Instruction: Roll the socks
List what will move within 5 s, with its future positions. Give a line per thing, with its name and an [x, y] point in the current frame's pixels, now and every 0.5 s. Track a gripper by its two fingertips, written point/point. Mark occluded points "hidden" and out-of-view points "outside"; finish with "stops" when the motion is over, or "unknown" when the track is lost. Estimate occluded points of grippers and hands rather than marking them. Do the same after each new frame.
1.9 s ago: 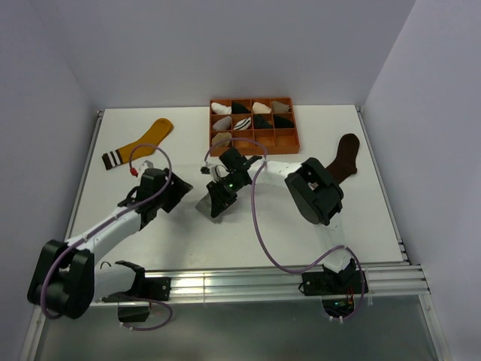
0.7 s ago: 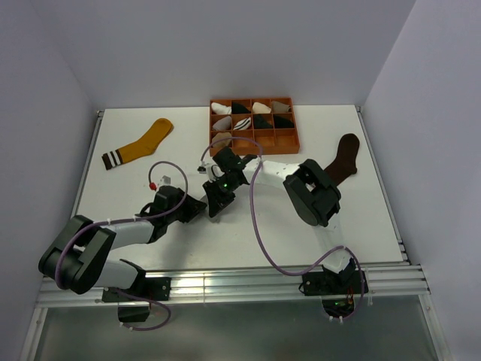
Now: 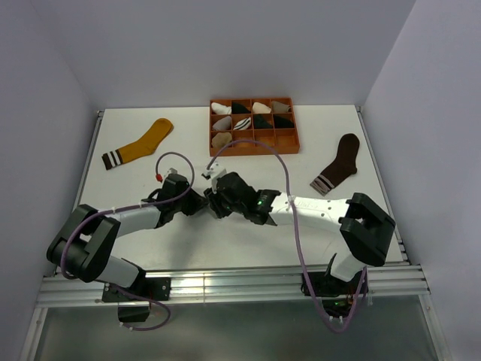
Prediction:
grey sock: [217, 203] [219, 200] [219, 199] [217, 197] [214, 194] [209, 196] [206, 197] [207, 199] [209, 200] stops
robot's left gripper: [206, 204]/[207, 202] [206, 204]/[207, 202] [206, 204]/[207, 202] [206, 202]/[207, 201] [203, 199]/[205, 198] [184, 206]/[196, 195] [178, 213]/[189, 202] [191, 196]/[196, 191] [199, 198]/[202, 195] [207, 197]/[210, 195] [208, 196]/[214, 193]
robot's right gripper: [211, 205]/[218, 200] [209, 214]/[215, 208] [210, 212]/[217, 205] [209, 208]/[218, 200] [208, 205]/[215, 199] [208, 208]/[213, 202] [207, 208]/[211, 204] [210, 211]/[212, 208] [214, 211]/[215, 209] [216, 212]/[216, 211] [213, 214]/[214, 213]

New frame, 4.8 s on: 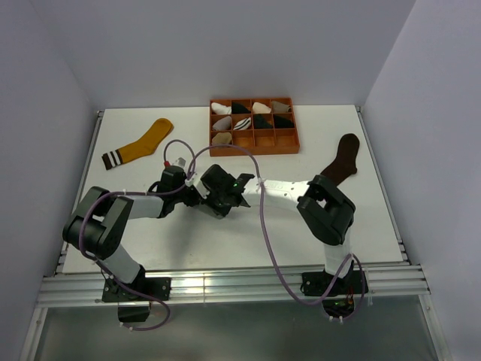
grey sock: [211, 203] [210, 203] [206, 200] [202, 199] [201, 199] [201, 199] [201, 199] [200, 199] [200, 199] [202, 201] [208, 203]
robot's left gripper: [209, 197]/[213, 194] [205, 195]/[214, 189] [180, 201]/[196, 189] [175, 209]/[187, 194] [183, 213]/[192, 201] [186, 211]/[192, 202] [189, 206]/[193, 201] [189, 206]/[193, 201] [189, 205]/[192, 201] [187, 207]/[190, 203] [185, 205]/[185, 205]
robot's right gripper: [216, 213]/[217, 212] [211, 214]/[211, 213] [205, 211]/[206, 210] [203, 210]/[204, 210] [203, 210]/[204, 210] [202, 211]/[203, 210] [202, 212]/[205, 208] [211, 188]/[220, 184] [199, 191]/[208, 187] [216, 196]/[216, 196] [223, 194]/[227, 193]

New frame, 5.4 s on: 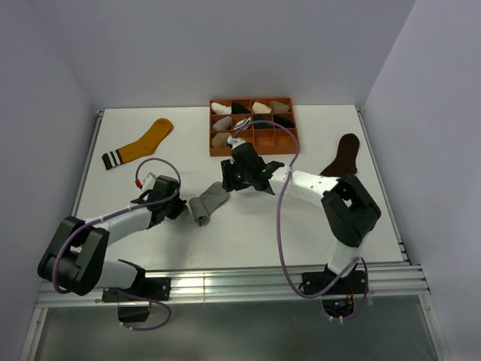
robot's left gripper: [185, 206]/[185, 206] [176, 209]/[176, 209] [177, 211]/[177, 211] [184, 207]/[185, 206] [189, 198]/[194, 193] [201, 195]/[202, 195] [207, 195]/[207, 195] [208, 195]/[208, 195] [190, 187]/[198, 180] [188, 212]/[198, 203] [194, 209]/[201, 203]
robot's right gripper: [223, 187]/[233, 184] [193, 214]/[204, 209] [195, 215]/[206, 209] [203, 212]/[203, 212] [203, 214]/[204, 213] [204, 215]/[205, 214] stops

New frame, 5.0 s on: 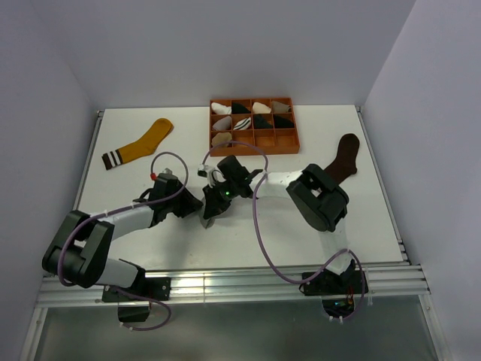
grey sock: [212, 209] [216, 206] [218, 204] [220, 203] [220, 202] [219, 201] [215, 201] [213, 200] [213, 200] [216, 199] [218, 199]
robot's left gripper: [197, 208]/[201, 204] [203, 202]/[204, 202] [201, 204]/[201, 204] [201, 204]/[202, 204] [202, 204]/[202, 204] [201, 202]/[201, 202] [192, 202]/[202, 195] [188, 208]/[198, 199] [196, 210]/[204, 201] [203, 203]/[205, 201] [205, 201]/[207, 199]
robot's right gripper: [206, 217]/[207, 216] [209, 216]/[216, 210] [205, 215]/[210, 211] [203, 218]/[207, 214] [203, 217]/[211, 210] [204, 214]/[210, 209] [210, 209]/[210, 209] [211, 210]/[212, 210] [211, 211]/[212, 211] [214, 210]/[216, 209] [220, 204]/[227, 198]

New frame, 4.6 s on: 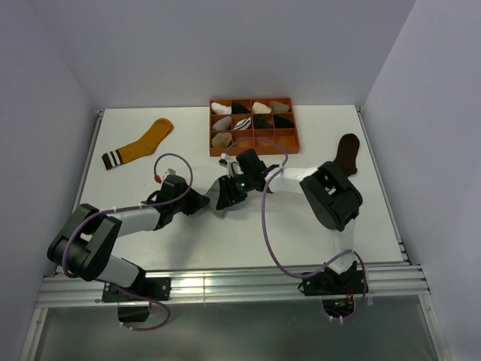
grey sock: [217, 199] [218, 199] [218, 198] [218, 197] [217, 195] [212, 197] [209, 201] [207, 204] [209, 206] [213, 206] [214, 206]
robot's left gripper: [205, 202]/[207, 200] [205, 201]/[207, 199] [205, 201]/[207, 199] [205, 200]/[207, 198] [204, 196]/[206, 195] [193, 204]/[206, 194] [185, 215]/[198, 204] [187, 216]/[197, 205] [192, 212]/[199, 203] [202, 206]/[205, 202] [203, 206]/[206, 203]
robot's right gripper: [217, 209]/[222, 207] [213, 207]/[220, 201] [213, 210]/[219, 203] [211, 209]/[219, 201] [213, 201]/[214, 201] [215, 205]/[217, 203] [207, 213]/[209, 212] [208, 215]/[209, 214] [207, 216]/[209, 216] [213, 214]/[219, 212] [211, 207]/[218, 201]

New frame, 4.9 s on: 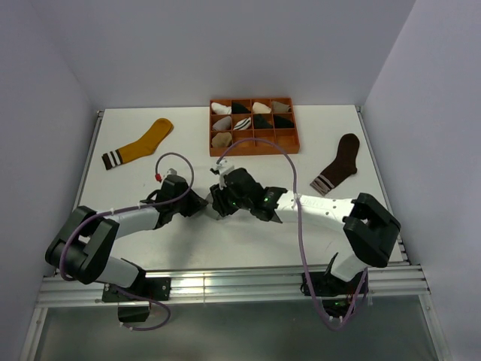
robot's right gripper: [214, 206]/[221, 201] [211, 215]/[217, 210] [213, 214]/[220, 207] [209, 215]/[217, 208] [214, 209]/[214, 208] [213, 208]/[214, 208] [214, 208]/[215, 208] [214, 208]/[215, 208] [218, 202]/[223, 202] [207, 210]/[214, 204] [209, 210]/[215, 203]

